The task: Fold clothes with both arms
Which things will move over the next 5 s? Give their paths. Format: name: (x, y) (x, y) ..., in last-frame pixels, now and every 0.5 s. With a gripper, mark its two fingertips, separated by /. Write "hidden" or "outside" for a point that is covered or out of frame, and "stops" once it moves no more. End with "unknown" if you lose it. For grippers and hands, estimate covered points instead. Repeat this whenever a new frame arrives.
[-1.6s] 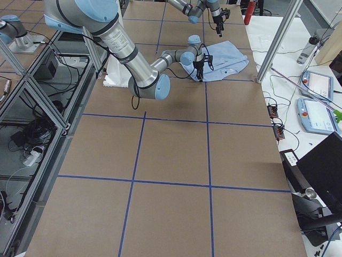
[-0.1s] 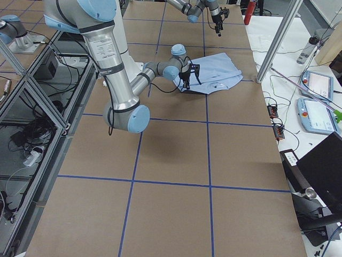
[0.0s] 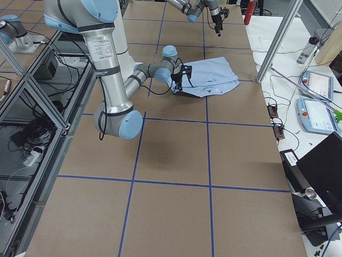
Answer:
light blue shirt: (205, 77) (198, 79) (191, 81) (186, 82) stops
robot's right gripper: (181, 90)/(181, 90) (160, 89)/(160, 89) (154, 89)/(154, 91) (153, 82)/(152, 90) (151, 80)/(153, 87) (150, 81)/(152, 86) (150, 81)/(150, 83) (152, 81)/(152, 81) (151, 85)/(151, 85) (140, 91)/(140, 91) (143, 87)/(143, 91)

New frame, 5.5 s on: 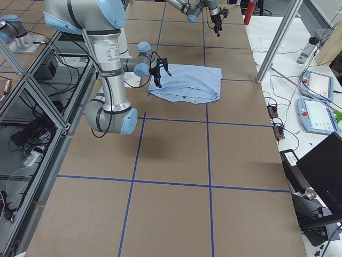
robot's left gripper: (221, 31)/(218, 37) (221, 32)/(218, 37) (221, 32)/(218, 37) (221, 32)/(218, 37) (221, 32)/(218, 37) (221, 32)/(218, 37) (217, 33)/(215, 38) (196, 40)/(195, 42) (175, 51)/(175, 52) (163, 58)/(164, 59) (159, 61)/(160, 63)
robot's right gripper: (160, 79)/(160, 87) (167, 83)/(168, 88) (167, 85)/(168, 88) (168, 86)/(168, 86) (165, 91)/(165, 91) (163, 92)/(163, 94) (169, 80)/(168, 88) (171, 74)/(169, 85) stops

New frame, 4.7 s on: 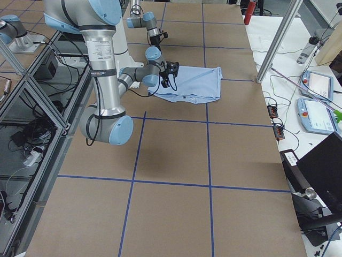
robot's left gripper: (161, 60)/(162, 61) (158, 62)/(159, 63) (158, 64)/(158, 65) stops
robot's right gripper: (171, 74)/(169, 86) (171, 75)/(169, 86) (171, 75)/(169, 87) (171, 75)/(169, 87) (171, 75)/(169, 87) (171, 76)/(169, 88) (167, 81)/(162, 92) (159, 85)/(153, 94) stops

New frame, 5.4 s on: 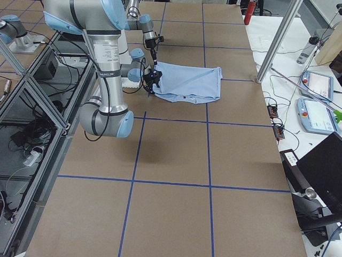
light blue shirt: (186, 84) (185, 82) (184, 80) (182, 77) (176, 74) (178, 76) (180, 78) (181, 78) stops
robot's left gripper: (156, 65)/(156, 65) (156, 65)/(156, 65) (155, 62)/(155, 62) (150, 48)/(150, 48) (148, 38)/(148, 38) (161, 43)/(161, 43) (175, 47)/(175, 47) (186, 51)/(187, 51) (192, 54)/(192, 54) (194, 58)/(194, 58) (194, 57)/(194, 59)
robot's right gripper: (158, 88)/(154, 94) (157, 90)/(157, 91) (158, 87)/(158, 88) (158, 75)/(157, 75) (154, 66)/(153, 66) (164, 69)/(164, 70) (178, 75)/(178, 76) (186, 82)/(185, 82) (190, 83)/(190, 83) (192, 85)/(192, 86) (194, 85)/(192, 88)

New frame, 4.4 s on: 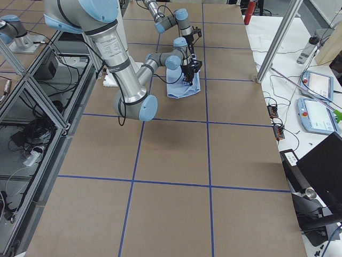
robot's left gripper: (194, 58)/(194, 58) (194, 58)/(194, 59) (195, 52)/(195, 56) (196, 51)/(195, 56) (196, 51)/(195, 56) (196, 51)/(195, 55) (195, 50)/(195, 54) (195, 50)/(194, 54) (195, 54)/(195, 59) (195, 61)/(195, 66) (195, 63)/(194, 68)
robot's right gripper: (192, 85)/(191, 85) (193, 86)/(192, 87) (194, 76)/(191, 84) (184, 75)/(183, 84) (183, 79)/(183, 87) (186, 81)/(186, 89) (195, 83)/(195, 90) (213, 83)/(213, 89) (222, 79)/(224, 87) stops

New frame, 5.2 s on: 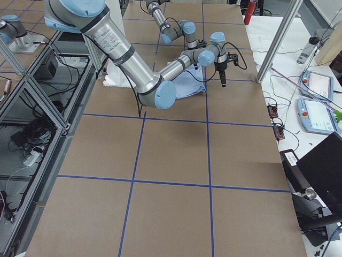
robot's left gripper: (196, 63)/(196, 69) (203, 60)/(204, 67) (207, 53)/(208, 59) (209, 33)/(208, 39) (210, 7)/(207, 14) outside outside outside stops
robot's right gripper: (222, 79)/(224, 87) (222, 79)/(224, 87) (221, 79)/(222, 88) (227, 88)/(229, 99) (232, 108)/(239, 121) (216, 144)/(222, 161) (186, 160)/(188, 179) (183, 156)/(184, 174) stops

